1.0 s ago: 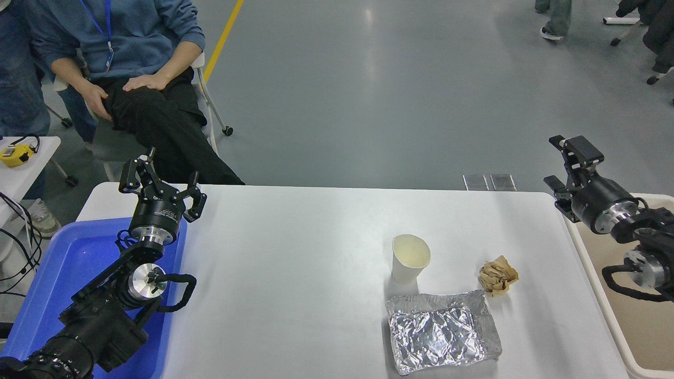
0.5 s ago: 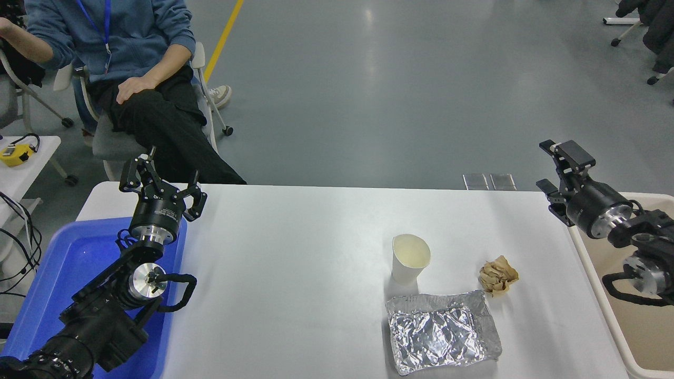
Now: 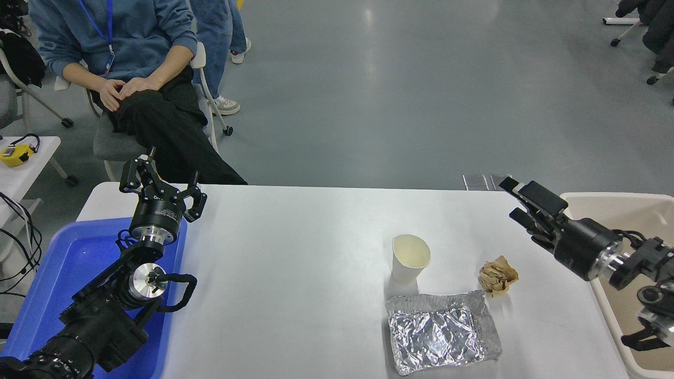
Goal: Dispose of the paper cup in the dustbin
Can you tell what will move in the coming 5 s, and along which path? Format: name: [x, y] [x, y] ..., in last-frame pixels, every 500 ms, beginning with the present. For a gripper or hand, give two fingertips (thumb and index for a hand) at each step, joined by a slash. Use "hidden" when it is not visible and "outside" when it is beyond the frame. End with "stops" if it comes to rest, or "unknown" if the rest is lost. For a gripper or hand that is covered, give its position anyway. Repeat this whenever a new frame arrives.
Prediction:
white paper cup: [409, 260] [409, 260] [409, 260] [409, 260] [408, 261] [401, 259] [420, 243] [499, 206] [617, 187] [669, 225] [654, 274]
right gripper: [502, 183]/[513, 214] [418, 215]/[437, 232] [393, 226]/[408, 239] [408, 236]/[419, 248] [406, 251]/[415, 263] [407, 256]/[418, 271] [433, 240]/[447, 255] [512, 207]/[525, 221] outside outside [664, 291]/[658, 302]
bystander's hand: outside outside outside outside outside outside outside outside [14, 107]/[21, 94] [19, 124]/[25, 112] [18, 145]/[25, 133]

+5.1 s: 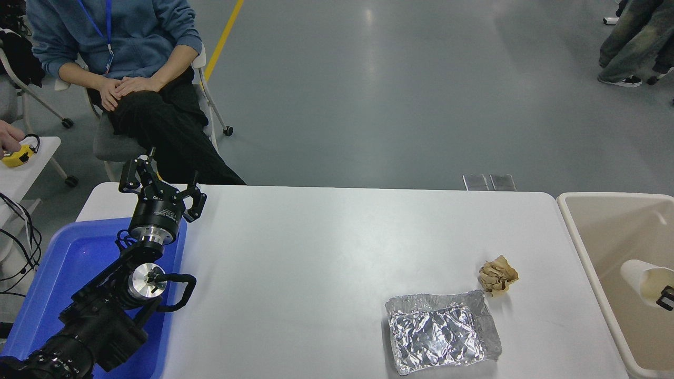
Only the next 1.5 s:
right gripper: [664, 291]/[658, 302] [639, 299]/[635, 308] outside outside
bystander's hand: [17, 148]/[25, 137] [11, 155]/[22, 138] [13, 115]/[23, 99] outside

